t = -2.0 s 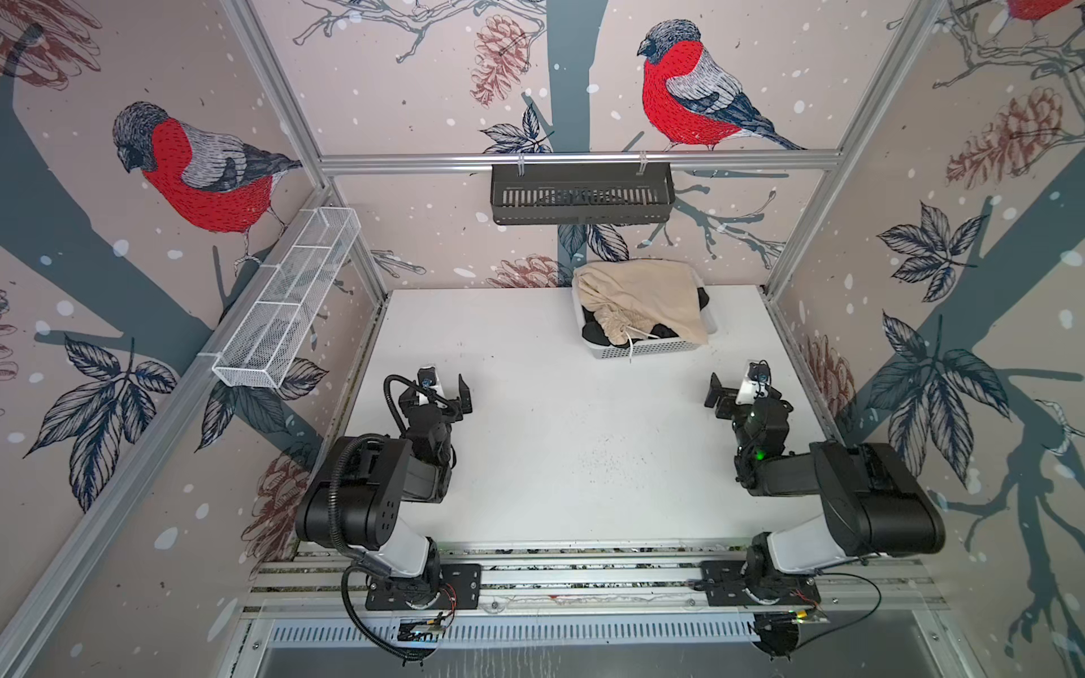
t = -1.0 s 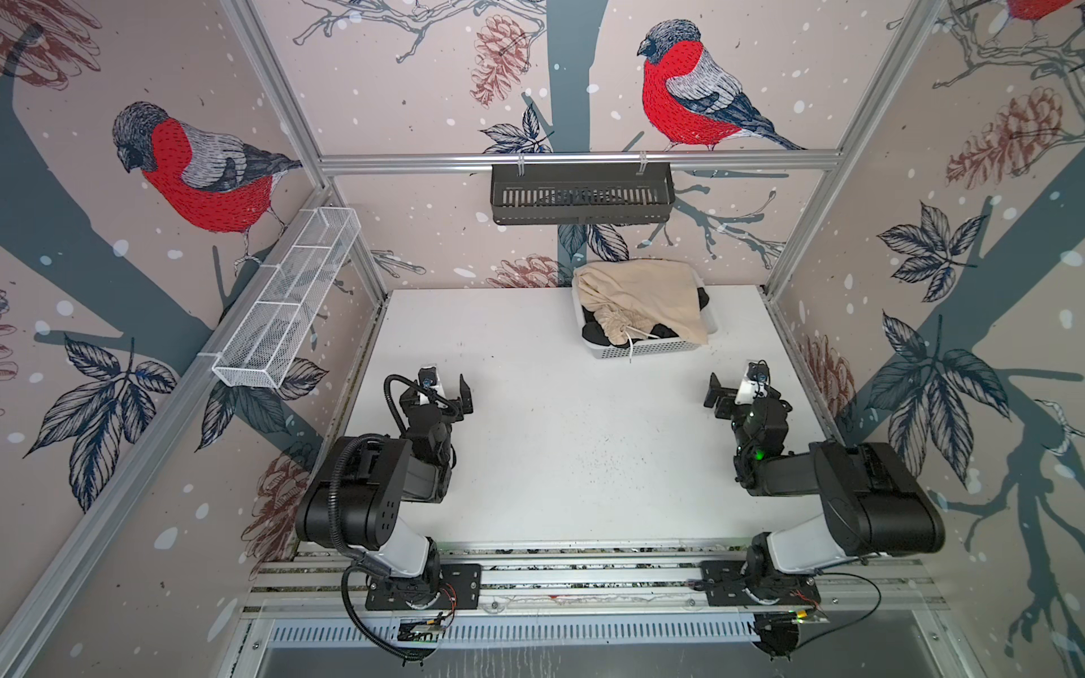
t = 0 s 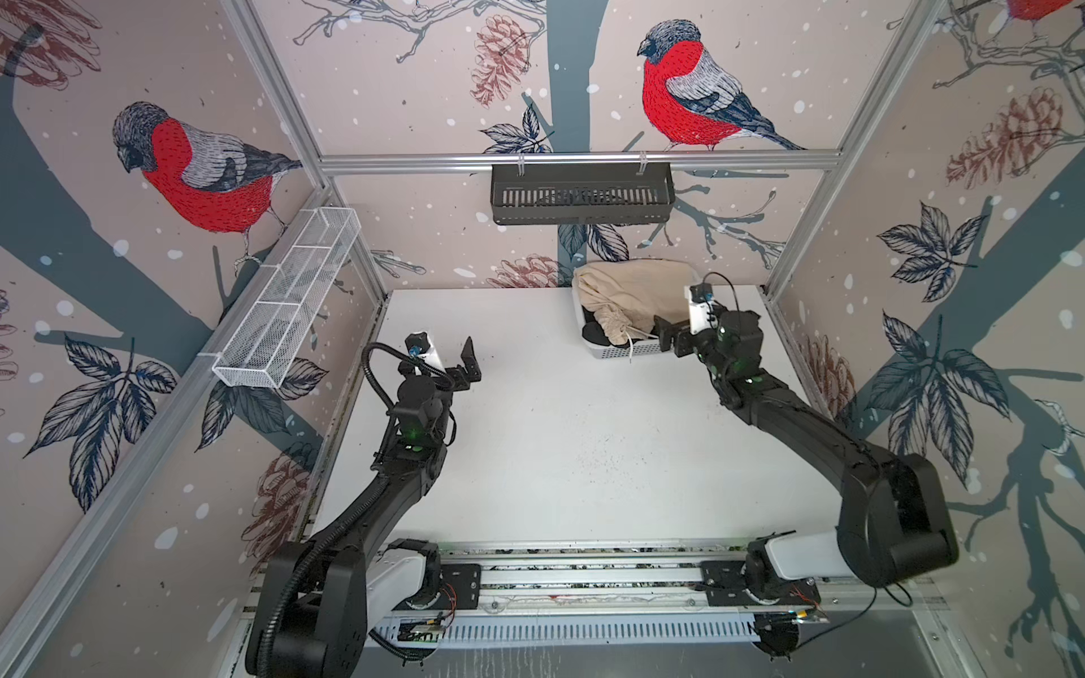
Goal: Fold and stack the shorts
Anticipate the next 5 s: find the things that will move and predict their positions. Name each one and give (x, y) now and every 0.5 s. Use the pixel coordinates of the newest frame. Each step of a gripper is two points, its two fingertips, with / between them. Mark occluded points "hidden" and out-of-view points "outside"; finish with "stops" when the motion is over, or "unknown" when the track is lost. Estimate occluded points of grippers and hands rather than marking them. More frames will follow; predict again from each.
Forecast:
beige drawstring shorts: (641, 298) (641, 298) (641, 298) (631, 276) (576, 334) (565, 356) (556, 380) stops
robot's left gripper: (426, 345)/(469, 339) (441, 345)/(483, 343) (442, 340)/(484, 337) (432, 326)/(475, 323) (421, 329)/(462, 318) (422, 335)/(460, 325) (428, 338)/(467, 331) (533, 337)/(566, 351) (559, 341)/(588, 359) (571, 358)/(582, 365) (559, 365)/(560, 366)
robot's right gripper: (656, 318)/(695, 305) (603, 334)/(629, 316) (611, 322)/(613, 321) (611, 275)/(613, 273) (556, 315)/(557, 312) (531, 376)/(535, 369) (564, 352)/(581, 328) (651, 333)/(677, 313) (656, 339)/(679, 317) (645, 341)/(665, 319) (644, 341)/(666, 316)

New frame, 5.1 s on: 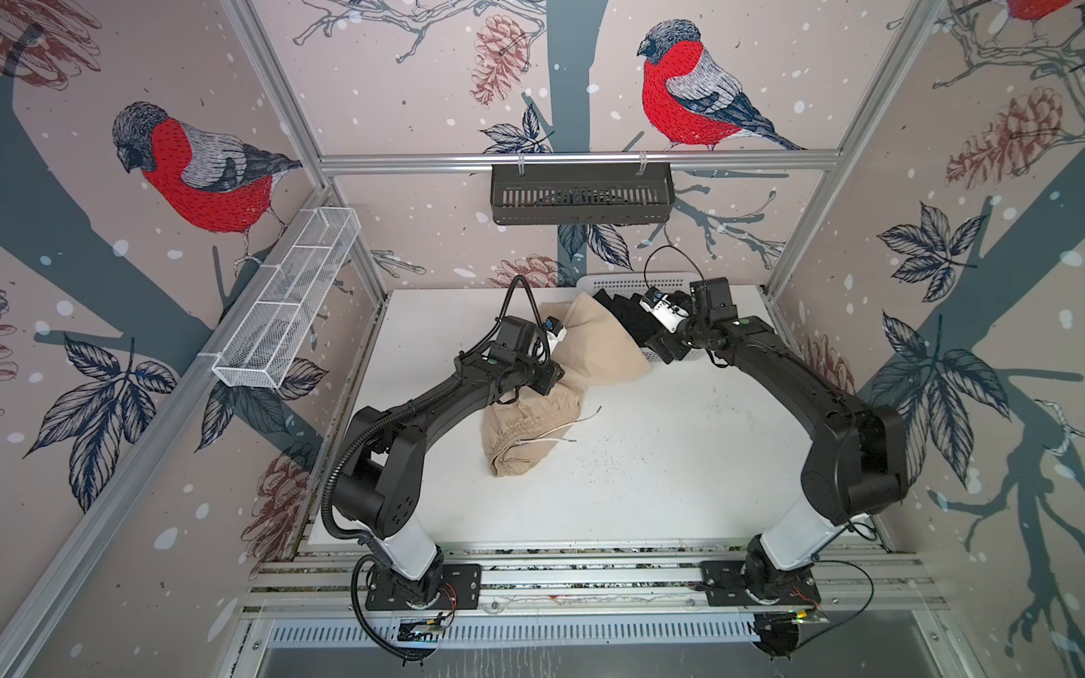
beige drawstring shorts: (558, 378) (554, 382) (543, 386) (529, 391) (516, 396) stops
white plastic basket: (646, 317) (646, 317) (646, 317) (646, 317) (646, 317) (678, 330) (716, 328) (743, 321) stops
black shorts: (648, 319) (648, 319) (646, 319) (645, 320) (643, 320) (670, 333) (707, 329) (731, 319) stops
robot's left gripper: (555, 368)/(565, 374) (567, 372)/(581, 383) (531, 372)/(532, 372) (492, 377)/(494, 377) (485, 372)/(512, 376) (488, 370)/(517, 375) (482, 371)/(523, 375) (480, 377)/(521, 379) (451, 384)/(495, 377) (457, 422)/(498, 412) (468, 444)/(504, 431)
robot's right gripper: (647, 344)/(670, 319) (648, 344)/(672, 318) (632, 350)/(651, 323) (630, 354)/(647, 328) (633, 359)/(646, 342) (631, 358)/(637, 354) (672, 331)/(677, 330) (684, 312)/(695, 309) (650, 317)/(675, 306) (547, 425)/(560, 403) (525, 423)/(536, 404)

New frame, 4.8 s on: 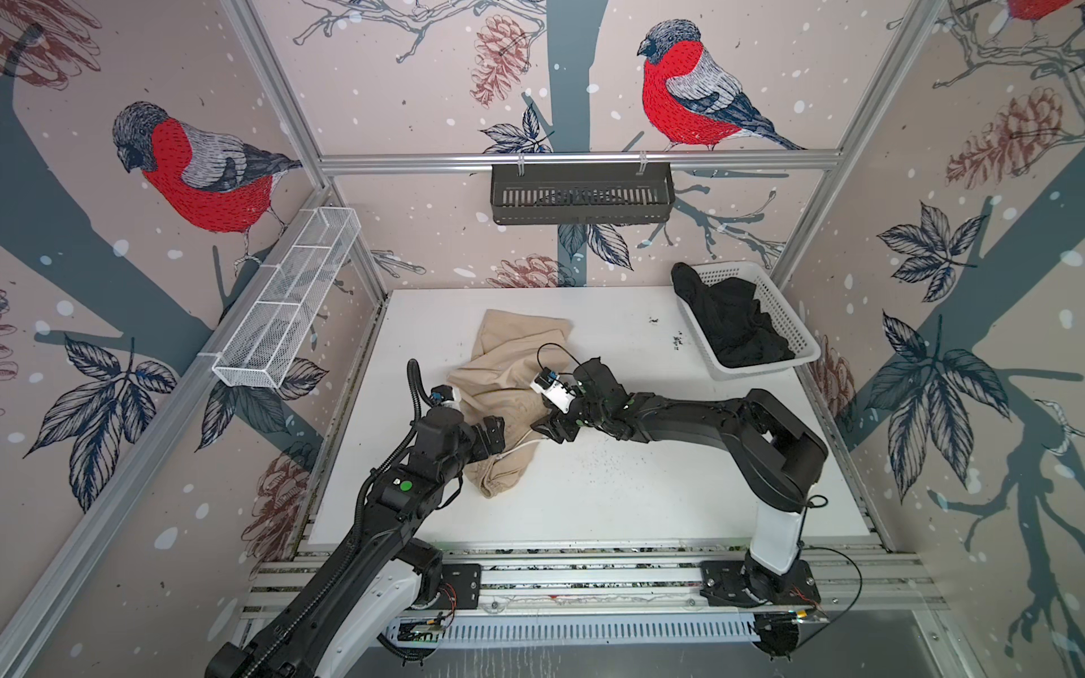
beige drawstring shorts: (510, 395) (510, 395) (510, 395) (509, 394) (514, 390) (545, 369) (583, 349) (601, 359) (597, 363) (595, 405) (587, 404)
robot's left gripper: (463, 432)/(502, 421) (470, 449)/(506, 436) (474, 456)/(511, 446) (474, 472)/(510, 459) (491, 476)/(501, 473) (500, 402)/(503, 402) (514, 310)/(517, 312) (511, 290)/(514, 292) (493, 312)/(496, 316) (500, 315)/(503, 318) (490, 312)/(492, 313)
robot's right gripper: (533, 426)/(545, 406) (530, 416)/(543, 398) (536, 416)/(550, 399) (529, 407)/(530, 406) (542, 386)/(543, 385) (588, 352)/(590, 351) (650, 306)/(652, 306) (688, 296)/(690, 295) (707, 323)/(708, 321) (676, 321)/(678, 319) (637, 313)/(638, 312)

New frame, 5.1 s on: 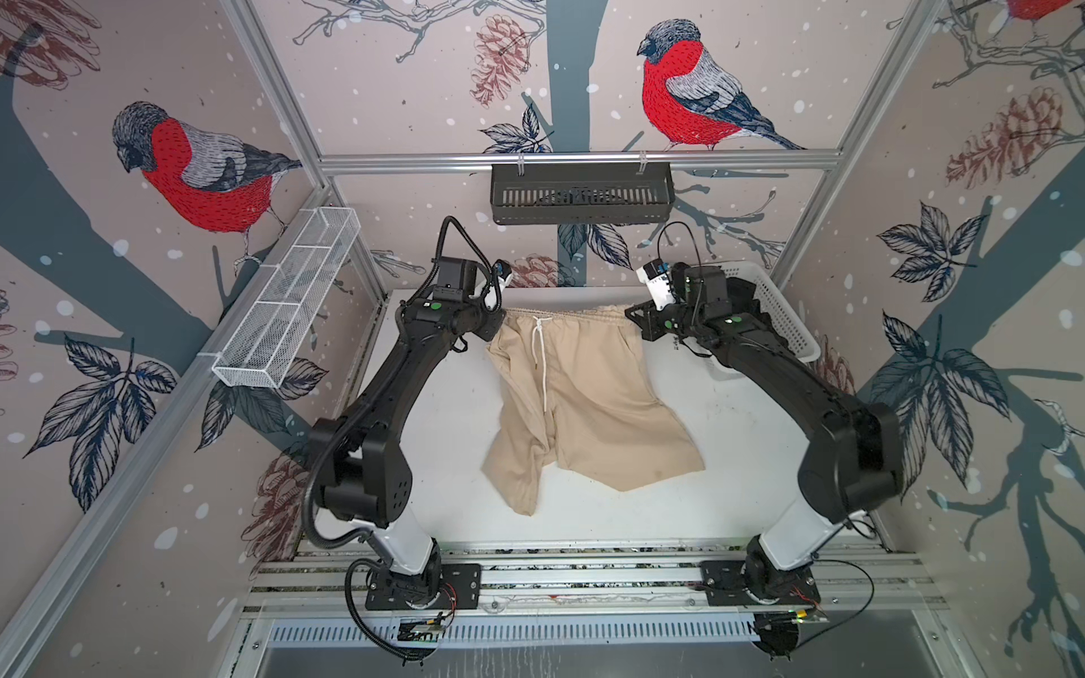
beige drawstring shorts: (585, 403) (561, 386) (541, 380) (541, 380) (541, 380) (540, 379) (538, 376) (532, 375) (527, 375) stops
robot's left gripper: (492, 312)/(494, 313) (475, 295)/(488, 301) (463, 280)/(498, 289) (506, 392)/(544, 397) (502, 432)/(535, 433) (513, 433)/(529, 434) (484, 427)/(485, 427) (415, 444)/(448, 418) (448, 403)/(487, 387) (395, 385)/(440, 367) (401, 385)/(445, 369)
robot's right gripper: (628, 313)/(629, 312) (598, 301)/(606, 298) (602, 320)/(621, 314) (596, 408)/(617, 396) (592, 419)/(613, 406) (594, 420)/(615, 408) (608, 419)/(629, 411) (614, 413)/(636, 405) (557, 458)/(572, 434) (494, 478)/(500, 455) (487, 499)/(487, 471)

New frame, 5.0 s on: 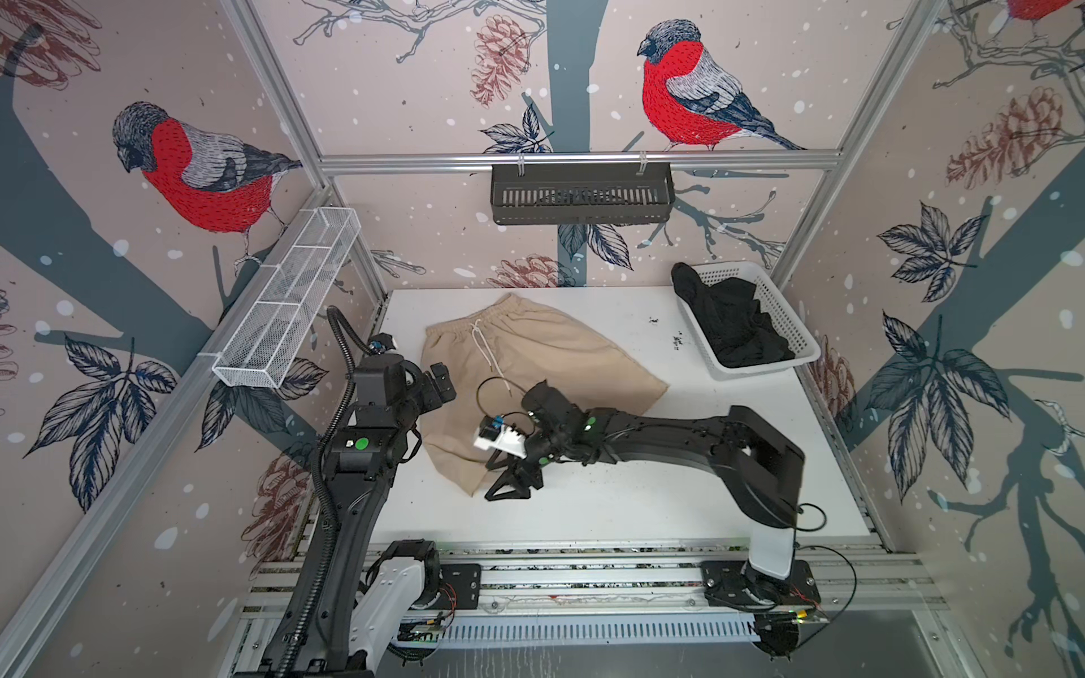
beige drawstring shorts: (524, 380) (524, 380) (524, 380) (524, 385) (524, 398) stops
robot's left gripper: (401, 385)/(445, 369) (447, 409)/(487, 397) (443, 410)/(482, 395) (425, 406)/(465, 389) (431, 408)/(470, 393) (491, 400)/(525, 395) (514, 407)/(546, 403) (518, 377)/(548, 372) (495, 383)/(527, 377) (481, 393)/(514, 384) (468, 395)/(501, 385)
robot's right gripper: (487, 499)/(487, 471) (529, 458)/(538, 430) (529, 448)/(533, 430) (521, 431)/(521, 430) (530, 445)/(535, 426) (577, 429)/(592, 412) (608, 460)/(626, 449) (562, 476)/(576, 460) (535, 476)/(547, 459) (526, 454)/(526, 453) (523, 438)/(523, 437)

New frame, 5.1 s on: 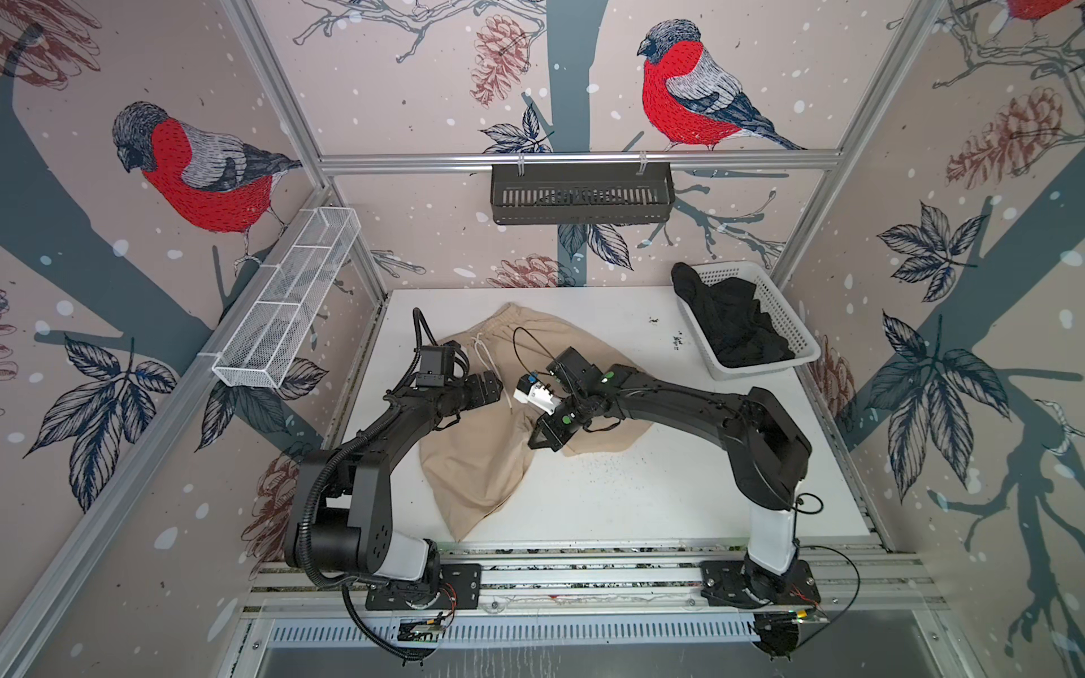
robot's left gripper: (468, 396)/(501, 386) (503, 384)/(537, 382) (549, 388)/(580, 394) (551, 357)/(581, 359) (530, 331)/(561, 331) (485, 356)/(520, 350) (466, 366)/(503, 357) (497, 355)/(532, 355) (567, 372)/(595, 386) (549, 355)/(581, 364) (524, 377)/(558, 381)
robot's right gripper: (530, 446)/(530, 446) (577, 429)/(589, 423) (625, 425)/(639, 423) (625, 428)/(641, 425) (573, 434)/(588, 421) (556, 447)/(568, 431) (570, 434)/(572, 433) (609, 426)/(624, 423) (634, 432)/(653, 431) (625, 406)/(643, 407) (613, 395)/(629, 398)

